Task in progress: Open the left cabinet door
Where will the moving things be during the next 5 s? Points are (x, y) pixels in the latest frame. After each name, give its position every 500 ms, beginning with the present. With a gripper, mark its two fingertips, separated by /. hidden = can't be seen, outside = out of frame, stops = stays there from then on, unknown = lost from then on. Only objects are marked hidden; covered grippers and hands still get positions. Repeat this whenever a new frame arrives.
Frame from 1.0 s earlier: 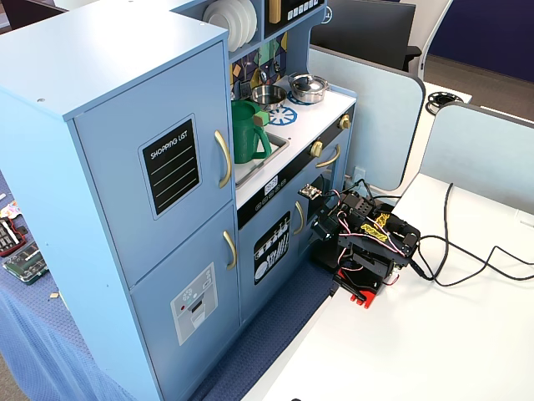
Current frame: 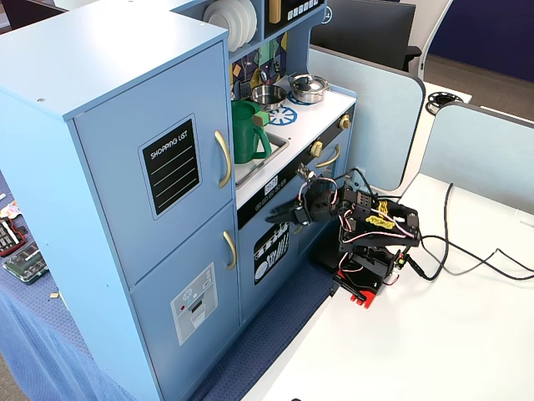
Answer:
blue cabinet door with shopping list: (167, 160) (167, 160) (167, 160) (180, 168) (183, 171) (184, 175) (191, 189) (198, 203) stops
black robot gripper: (270, 211)/(265, 220) (239, 169)/(235, 182) (225, 159)/(224, 175) (241, 175)/(244, 193) (260, 165)/(260, 179) (264, 153)/(261, 163) (268, 162)/(265, 171) (272, 170)/(270, 179) (290, 236)/(288, 240) (303, 246)/(301, 249) (303, 246)/(301, 249)

